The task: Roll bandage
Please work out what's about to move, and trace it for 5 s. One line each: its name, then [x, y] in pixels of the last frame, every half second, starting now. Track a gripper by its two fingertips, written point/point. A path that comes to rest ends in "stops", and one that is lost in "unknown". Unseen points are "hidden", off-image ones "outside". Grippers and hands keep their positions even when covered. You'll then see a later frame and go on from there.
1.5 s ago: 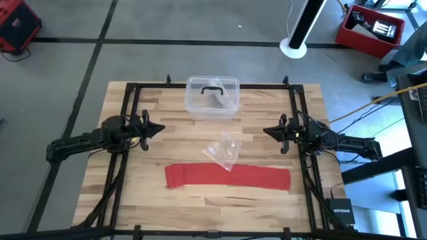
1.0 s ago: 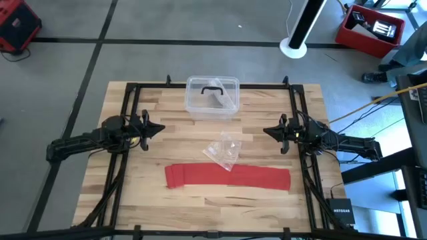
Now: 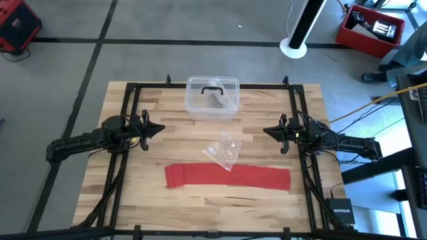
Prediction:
robot's left gripper: [166, 128]/[166, 128] [166, 128]/[166, 128] [166, 128]/[166, 128] [162, 123]/[162, 123] [168, 145]/[168, 145] [168, 168]/[168, 168] [167, 169]/[167, 169] [165, 169]/[165, 169] [161, 166]/[161, 166] [175, 160]/[175, 160] [176, 162]/[177, 169]
robot's right gripper: [263, 130]/[263, 130] [263, 130]/[263, 130] [266, 126]/[266, 126] [247, 128]/[247, 127] [209, 158]/[209, 158] [195, 172]/[195, 168] [203, 171]/[203, 164] [220, 168]/[219, 162] [210, 169]/[209, 163] [200, 170]/[200, 163] [196, 171]/[196, 165]

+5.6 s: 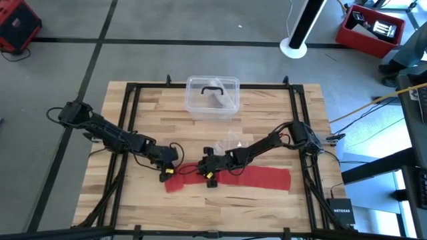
robot's left gripper: [174, 172]/[174, 174] [162, 179]/[162, 179] [169, 177]/[169, 178] [169, 175]/[170, 180] [158, 173]/[159, 178] [156, 176]/[157, 182] [159, 183]/[158, 189] [161, 186]/[160, 191] [164, 185]/[163, 191] [158, 187]/[158, 192] [162, 200]/[160, 206]
robot's right gripper: [197, 173]/[197, 167] [209, 171]/[209, 165] [203, 170]/[203, 164] [203, 170]/[203, 164] [205, 177]/[204, 171] [194, 198]/[193, 191] [177, 202]/[178, 195] [177, 200]/[177, 193] [178, 200]/[178, 193] [176, 199]/[177, 192] [175, 181]/[175, 174]

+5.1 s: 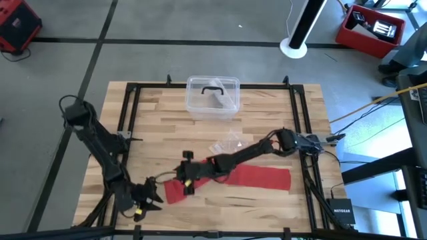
robot's left gripper: [162, 203]/[161, 210] [170, 213]/[170, 220] [170, 202]/[172, 207] [161, 195]/[165, 200] [155, 192]/[158, 197] [160, 187]/[163, 192] [161, 186]/[164, 191] [163, 182]/[166, 187] [166, 178]/[169, 183] [168, 177]/[169, 179] [167, 169]/[167, 169]
robot's right gripper: [173, 177]/[174, 170] [173, 171]/[173, 161] [175, 177]/[174, 166] [175, 175]/[174, 165] [175, 175]/[174, 165] [175, 176]/[174, 166] [176, 177]/[176, 167] [178, 179]/[177, 169] [178, 182]/[177, 172] [177, 182]/[177, 171] [191, 169]/[190, 158]

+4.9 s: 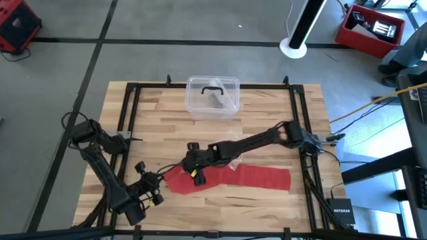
red elastic bandage: [225, 177] [227, 172] [199, 139] [199, 129] [210, 138] [213, 143] [214, 144] [215, 145] [215, 145] [223, 151] [232, 167]
clear plastic bag: [230, 147] [230, 147] [227, 145] [221, 138] [220, 137] [220, 137] [220, 137] [220, 137] [220, 137] hidden [220, 137]
robot's left gripper: [166, 172]/[166, 173] [175, 151]/[175, 151] [160, 95]/[160, 95] [171, 102]/[171, 102] [202, 124]/[202, 124] [206, 130]/[206, 130] [206, 129]/[206, 130] [206, 129]/[206, 130] [206, 129]/[206, 130] [199, 114]/[199, 114] [204, 135]/[204, 135]
robot's right gripper: [187, 173]/[185, 162] [219, 163]/[216, 150] [249, 137]/[249, 124] [254, 121]/[256, 107] [238, 145]/[237, 131] [225, 157]/[223, 144] [230, 158]/[228, 145] [223, 160]/[221, 150] [218, 162]/[218, 158] [233, 185]/[233, 185] [245, 179]/[245, 179]

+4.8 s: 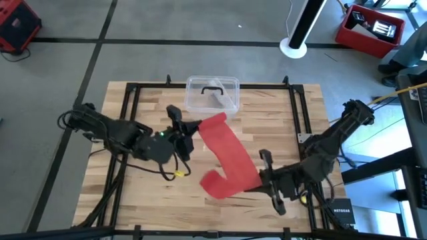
red elastic bandage: [230, 161] [234, 177] [229, 156] [227, 148] [228, 158] [229, 163] [229, 164] [229, 164] [231, 165] [236, 169] [238, 164]
robot's left gripper: [201, 122]/[201, 122] [210, 153]/[209, 153] [214, 170]/[214, 170] [220, 179]/[220, 179] [224, 186]/[224, 186] [224, 185]/[224, 186] [224, 185]/[224, 186] [225, 185]/[225, 185] [225, 182]/[225, 183] stops
robot's right gripper: [243, 189]/[243, 188] [240, 156]/[240, 156] [230, 119]/[230, 118] [223, 104]/[223, 104] [217, 135]/[219, 126] [219, 143]/[223, 131] [216, 144]/[219, 131] [228, 150]/[231, 138] [230, 157]/[231, 144] [237, 161]/[238, 147] [241, 154]/[243, 139]

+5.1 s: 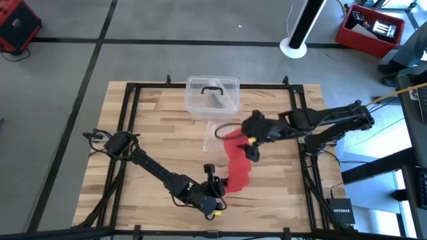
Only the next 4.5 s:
red elastic bandage: [238, 162] [243, 168] [242, 172] [237, 178] [237, 177] [237, 174] [237, 172] [241, 177] [241, 176] [238, 166]
robot's left gripper: [228, 181]/[228, 182] [228, 181]/[228, 182] [228, 181]/[228, 182] [228, 181]/[228, 182] [226, 174]/[227, 175] [227, 171]/[227, 171] [227, 170]/[227, 171] [226, 171]/[227, 171] [222, 183]/[222, 184] [222, 216]/[222, 217]
robot's right gripper: [236, 146]/[240, 130] [251, 158]/[251, 143] [257, 166]/[257, 151] [261, 160]/[263, 145] [261, 179]/[264, 162] [251, 188]/[254, 173] [238, 189]/[239, 176] [240, 198]/[240, 198] [253, 182]/[253, 181] [249, 119]/[250, 119]

